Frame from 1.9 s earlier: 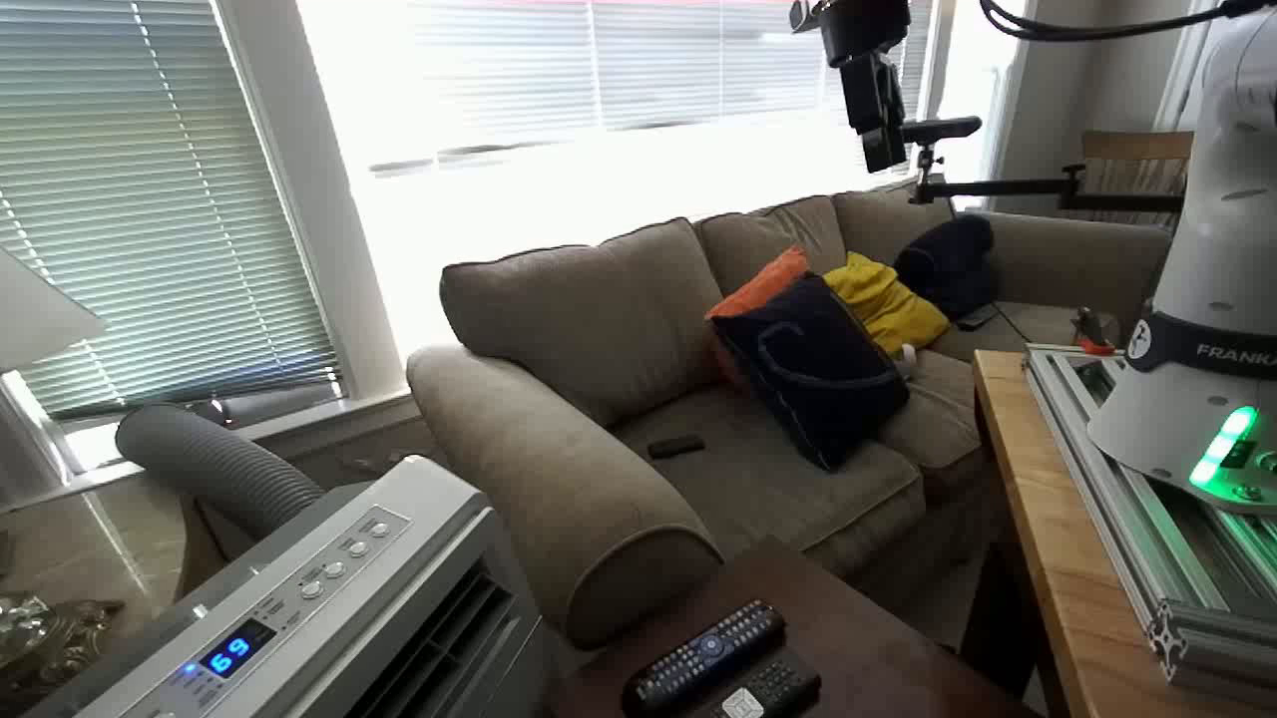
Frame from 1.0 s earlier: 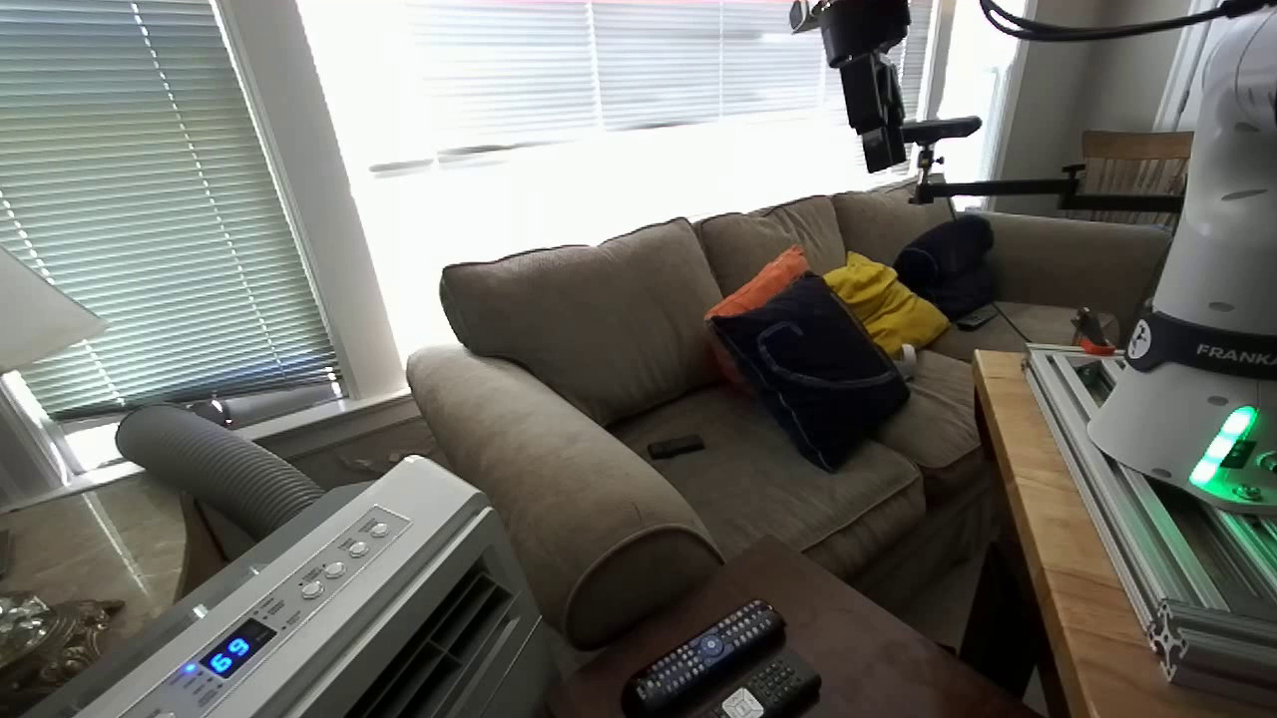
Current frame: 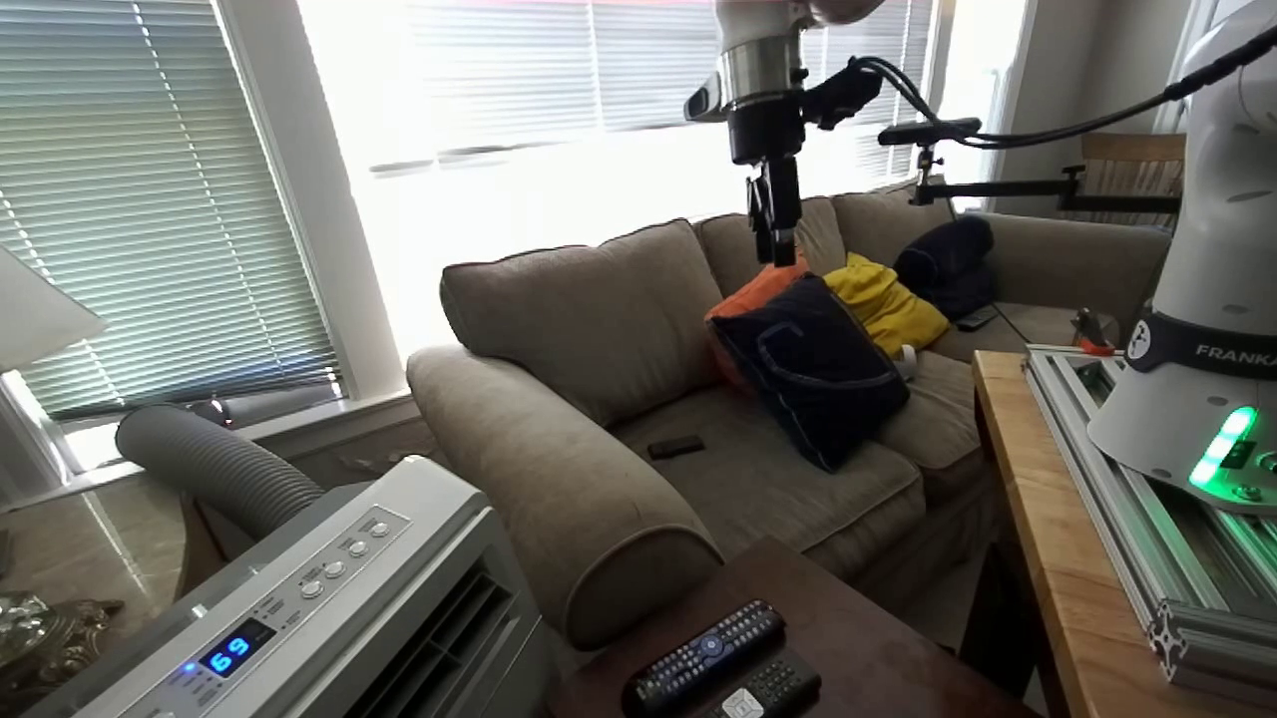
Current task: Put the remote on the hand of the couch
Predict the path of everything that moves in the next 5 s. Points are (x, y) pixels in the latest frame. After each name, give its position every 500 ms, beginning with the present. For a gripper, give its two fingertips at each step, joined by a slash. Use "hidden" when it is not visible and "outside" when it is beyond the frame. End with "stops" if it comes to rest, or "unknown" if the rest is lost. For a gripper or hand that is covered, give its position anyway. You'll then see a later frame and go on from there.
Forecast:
gripper: (768, 261)/(784, 265) (769, 344)/(811, 347) (777, 385)/(818, 390) (770, 382)/(810, 390) (742, 420)/(783, 450) (702, 498)/(751, 540) (674, 561)/(719, 609) (645, 599)/(685, 653) (667, 604)/(707, 658) (680, 599)/(720, 654) (714, 626)/(761, 683)

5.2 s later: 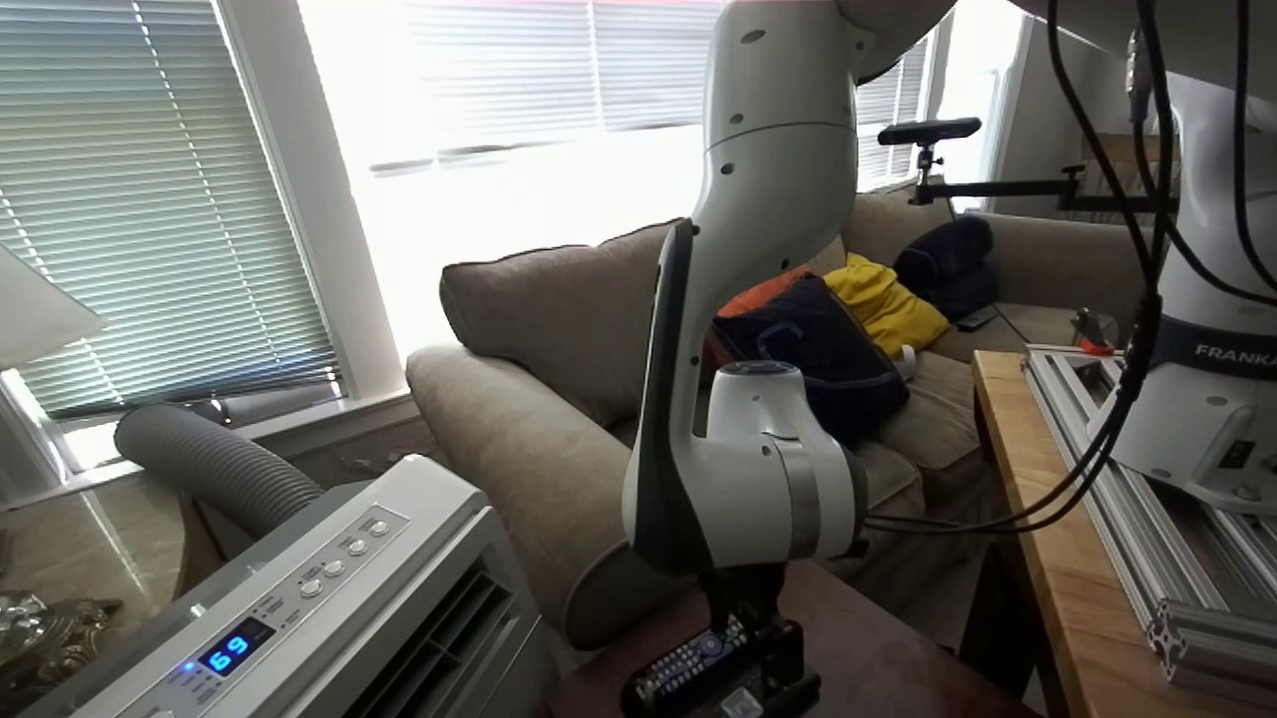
long black remote control: (702, 658) (702, 658) (702, 658) (702, 658) (702, 658) (702, 658) (701, 658) (699, 656) (697, 648) (693, 636) (666, 595)
gripper: (721, 630)/(767, 688) (681, 593)/(715, 650) (705, 589)/(741, 645) (727, 603)/(764, 662) (706, 603)/(737, 665) (703, 612)/(733, 675) (684, 625)/(714, 688) (683, 639)/(700, 679) (683, 640)/(699, 676) (677, 629)/(693, 664) (649, 595)/(666, 629)

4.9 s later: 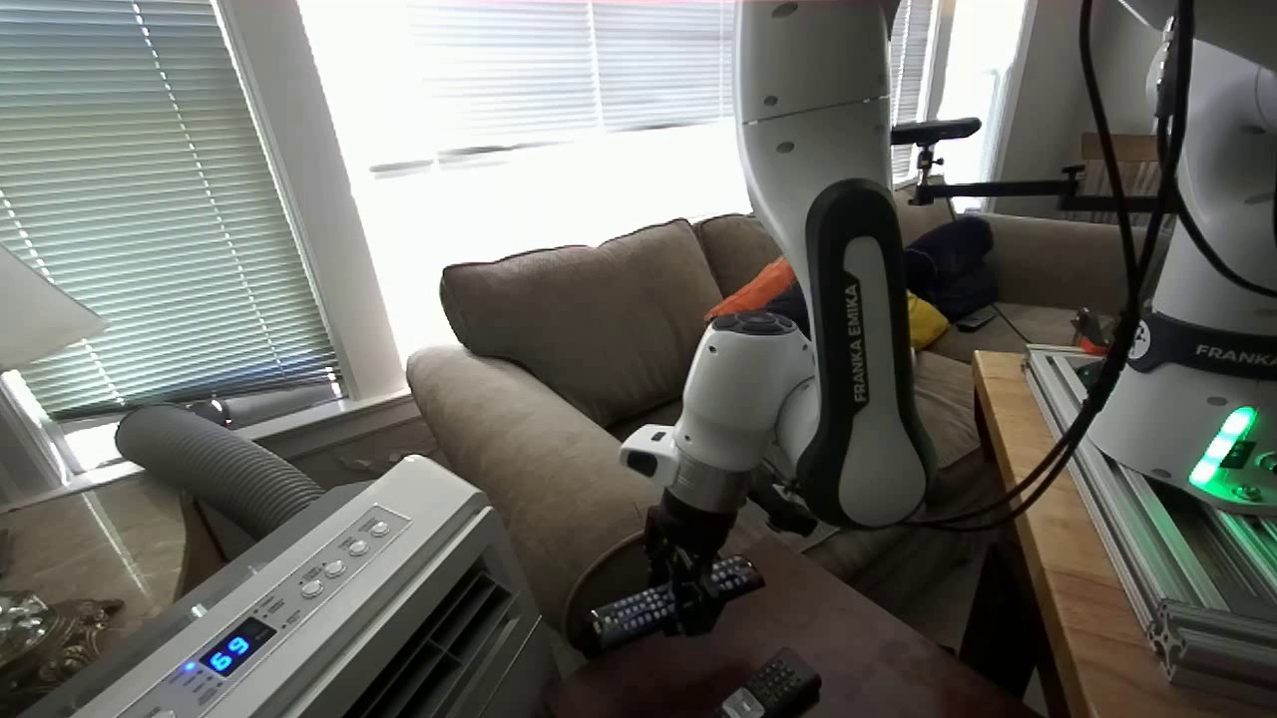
long black remote control: (674, 604) (613, 531) (604, 487) (599, 444) (595, 401) (604, 415) (607, 429) (601, 442) (593, 448) (587, 448) (580, 443)
gripper: (656, 601)/(673, 636) (592, 533)/(605, 565) (577, 474)/(587, 501) (574, 420)/(578, 443) (587, 402)/(578, 422) (601, 416)/(582, 431) (607, 425)/(583, 433) (597, 441)/(570, 447) (593, 442)/(566, 448) (587, 443)/(560, 449) (579, 436)/(551, 441)

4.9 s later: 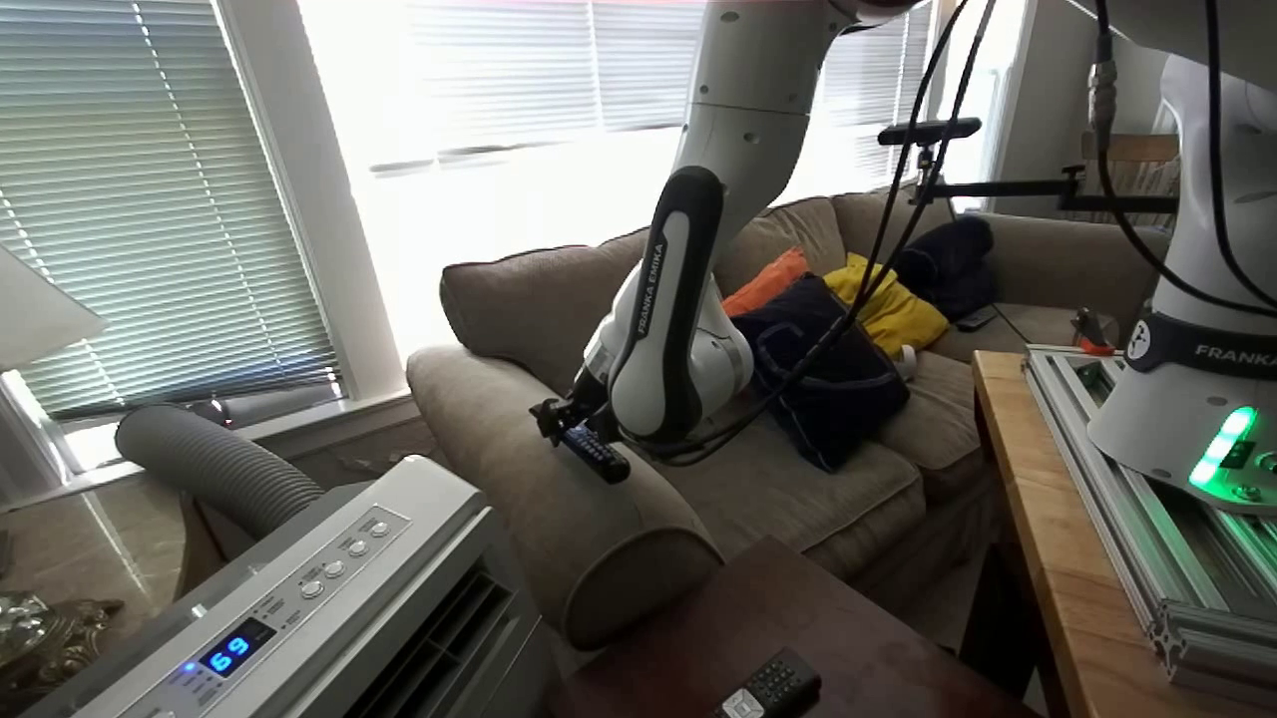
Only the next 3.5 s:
gripper: (581, 437)/(553, 442) (577, 435)/(550, 440) (579, 437)/(543, 444) (564, 421)/(516, 430) (564, 370)/(517, 383) (562, 370)/(523, 392) (611, 357)/(592, 383) (650, 345)/(647, 372)

